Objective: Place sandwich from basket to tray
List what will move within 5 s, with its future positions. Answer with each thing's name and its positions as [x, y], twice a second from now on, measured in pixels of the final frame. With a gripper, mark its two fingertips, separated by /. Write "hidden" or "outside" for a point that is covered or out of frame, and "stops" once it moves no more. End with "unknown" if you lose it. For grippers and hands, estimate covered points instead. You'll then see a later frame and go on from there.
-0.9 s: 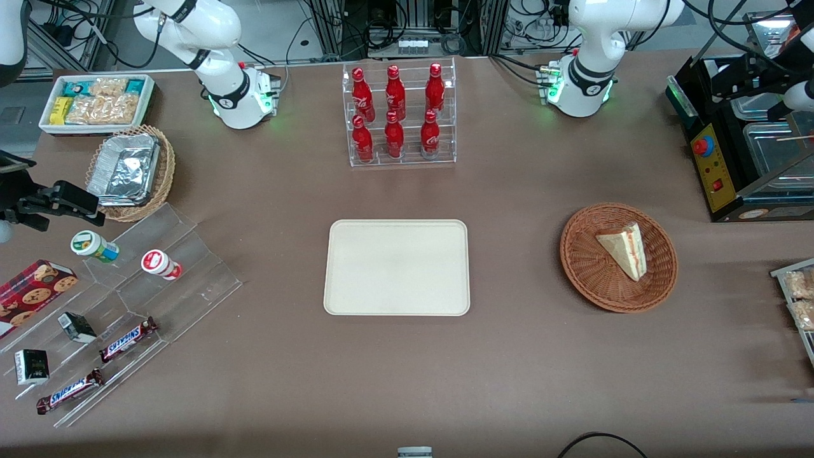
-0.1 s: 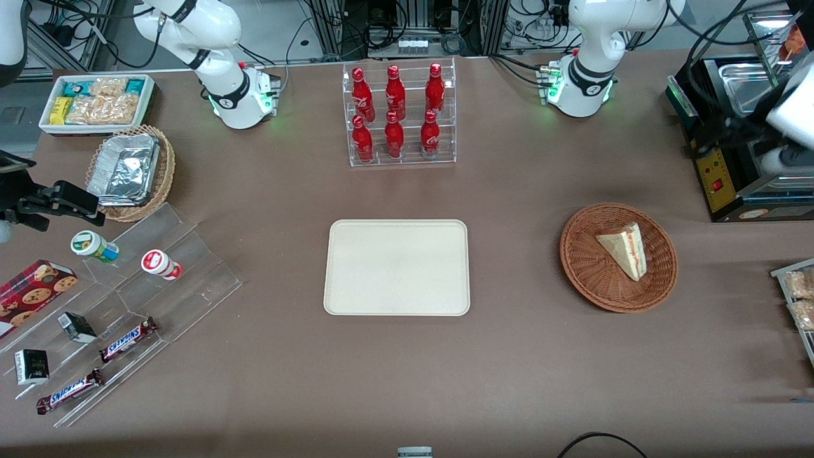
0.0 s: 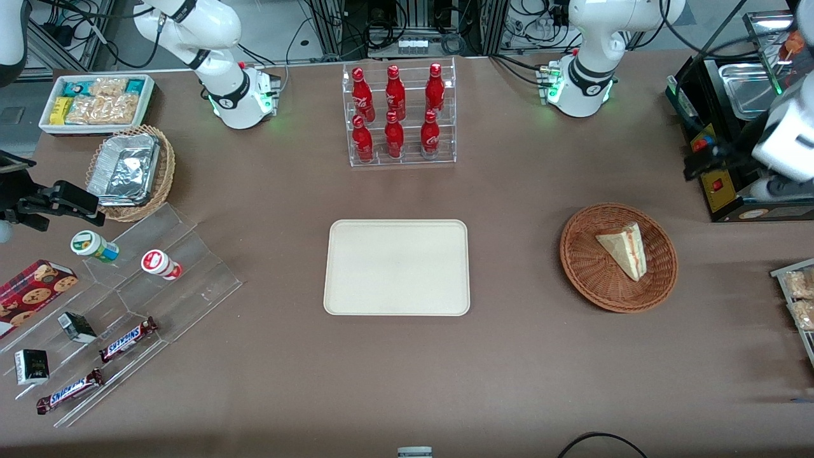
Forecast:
wrapped triangular sandwich: [625, 249] [625, 249] [625, 249] [625, 249] [625, 251] [626, 252] [628, 249] [635, 232] [621, 203] [557, 195] [484, 214]
gripper: [688, 175]/[740, 168] [659, 209]/[698, 192] [643, 220]/[673, 201] [635, 241]/[659, 220] [620, 252]/[643, 233] [613, 247]/[636, 229] [619, 241]/[628, 234] [632, 215]/[637, 212] [624, 182]/[631, 179] [554, 169]/[561, 167] [483, 184]/[490, 184]

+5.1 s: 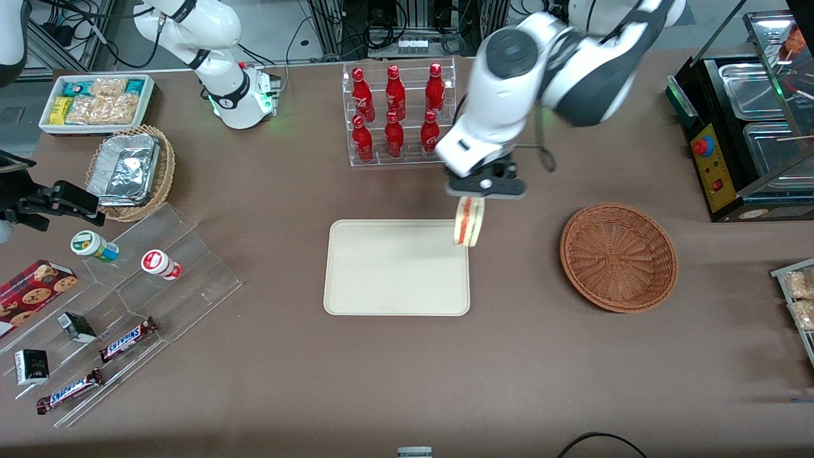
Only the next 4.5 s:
wrapped triangular sandwich: [468, 219] [441, 248] [425, 267] [425, 271] stops
gripper: [472, 189]/[479, 190] [437, 223]/[444, 223] [424, 242]/[430, 242] [423, 253]/[429, 252] [427, 256]/[434, 255] [414, 259]/[443, 257] [408, 230]/[448, 227] [439, 161]/[485, 159] [524, 123]/[577, 122] [603, 127]/[660, 130]

